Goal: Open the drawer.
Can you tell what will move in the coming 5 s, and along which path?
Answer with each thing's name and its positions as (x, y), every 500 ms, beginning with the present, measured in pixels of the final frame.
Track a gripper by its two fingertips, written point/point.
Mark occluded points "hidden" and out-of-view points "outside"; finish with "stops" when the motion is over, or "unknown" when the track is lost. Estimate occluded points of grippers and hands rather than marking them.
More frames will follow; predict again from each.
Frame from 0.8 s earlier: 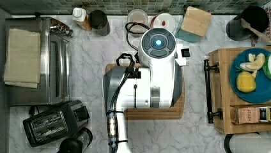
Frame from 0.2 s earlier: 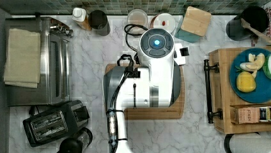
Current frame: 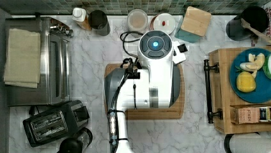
gripper: (166, 76)/(146, 68) (179, 68)/(158, 72) (198, 69)/(177, 70) (213, 80)/(193, 80) (217, 81)/(197, 81) (215, 81)/(196, 84) (215, 86)/(197, 86) (215, 89)/(196, 88) (211, 88)/(193, 86) stops

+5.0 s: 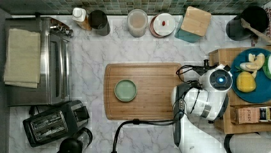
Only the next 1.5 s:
wooden drawer with black handle: (238, 91) (220, 92) (201, 93) (194, 94)
gripper: (210, 87)/(193, 85) (200, 83)/(183, 78) (170, 83)/(153, 79) (163, 84)/(146, 83)

